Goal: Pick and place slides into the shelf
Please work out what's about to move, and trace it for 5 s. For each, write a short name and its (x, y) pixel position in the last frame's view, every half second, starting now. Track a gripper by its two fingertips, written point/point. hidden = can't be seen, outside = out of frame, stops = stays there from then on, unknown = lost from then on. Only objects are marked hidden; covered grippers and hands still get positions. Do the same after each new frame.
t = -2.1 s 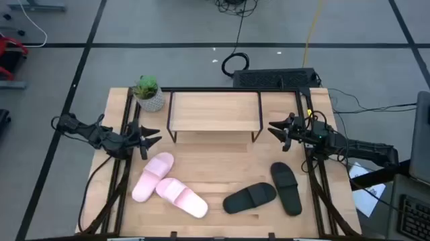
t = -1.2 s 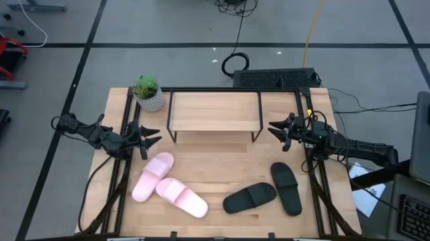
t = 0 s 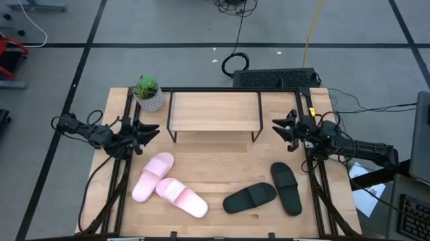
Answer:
robot's left gripper: (160, 127)/(161, 131) (166, 145)/(164, 151) (164, 164)/(161, 170) (162, 170)/(162, 174) (159, 177)/(158, 181) (165, 166)/(163, 169) (157, 148)/(156, 156) (148, 167)/(151, 174) (149, 174)/(151, 181) (150, 170)/(152, 177) (150, 167)/(151, 173)
robot's right gripper: (273, 128)/(273, 122) (296, 145)/(292, 138) (302, 145)/(296, 139) (290, 147)/(285, 140) (285, 137)/(281, 131) stops

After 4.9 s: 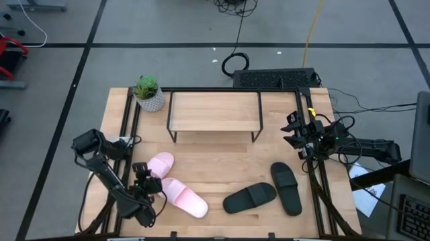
pink slide: (153, 177) (153, 177) (153, 176) (159, 174) (189, 133) (193, 102) (193, 87) (194, 93) (191, 97) (188, 101) (187, 101)
robot's left gripper: (150, 169)/(152, 175) (151, 164)/(152, 170) (150, 165)/(150, 165) (156, 161)/(156, 161) (187, 114)/(187, 114) (187, 77)/(187, 77) (185, 76)/(185, 76) (185, 85)/(185, 85) (183, 84)/(183, 84) (179, 90)/(179, 90) (179, 90)/(179, 90)
robot's right gripper: (284, 137)/(282, 129) (284, 136)/(282, 129) (284, 136)/(282, 129) (283, 136)/(281, 129) (281, 132)/(280, 125) (281, 126)/(280, 119) (280, 123)/(279, 117) (278, 124)/(277, 118) stops

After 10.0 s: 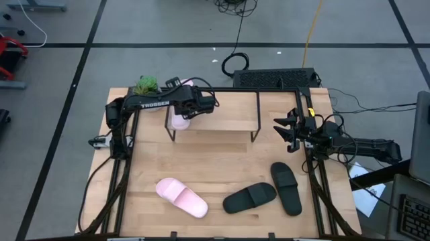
pink slide: (182, 104) (181, 104) (181, 106) (181, 106) (181, 106) (181, 110) (182, 112) stops
robot's left gripper: (177, 93)/(177, 93) (177, 95)/(177, 95) (178, 98)/(178, 98) (178, 98)/(178, 99) (177, 98)/(179, 102) (177, 99)/(180, 106) (179, 101)/(182, 108) (180, 103)/(183, 111) (180, 103)/(182, 110) (180, 111)/(183, 119) (177, 144)/(180, 151)

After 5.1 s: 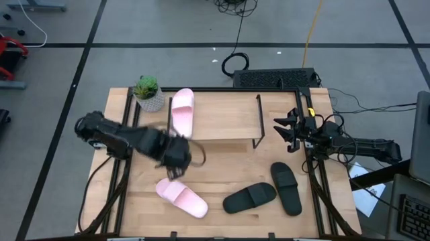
pink slide: (182, 197) (182, 197) (182, 197) (182, 197) (182, 197) (182, 197) (180, 195) (183, 199) (209, 181) (211, 131) (214, 113)
robot's left gripper: (174, 154)/(178, 162) (174, 192)/(179, 200) (180, 200)/(186, 206) (177, 197)/(184, 202) (175, 194)/(181, 199) (174, 194)/(180, 199) (170, 193)/(171, 193) (174, 189)/(174, 189) (204, 162)/(204, 162) (207, 108)/(207, 108) (213, 98)/(213, 98)

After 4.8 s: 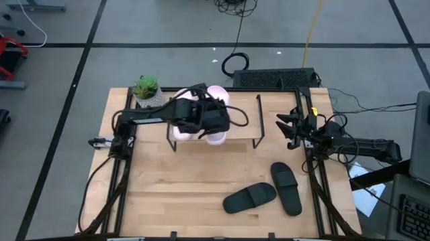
pink slide: (216, 115) (210, 110) (206, 110) (206, 114) (205, 116) (203, 116) (202, 116) (202, 115) (204, 113) (200, 113) (199, 113)
robot's left gripper: (213, 100)/(213, 100) (208, 98)/(208, 98) (205, 99)/(205, 99) (205, 104)/(205, 104) (201, 104)/(201, 104) (203, 103)/(203, 103) (199, 104)/(199, 104) (198, 103)/(198, 103) (201, 101)/(201, 101) (196, 102)/(196, 102) (196, 101)/(196, 101)

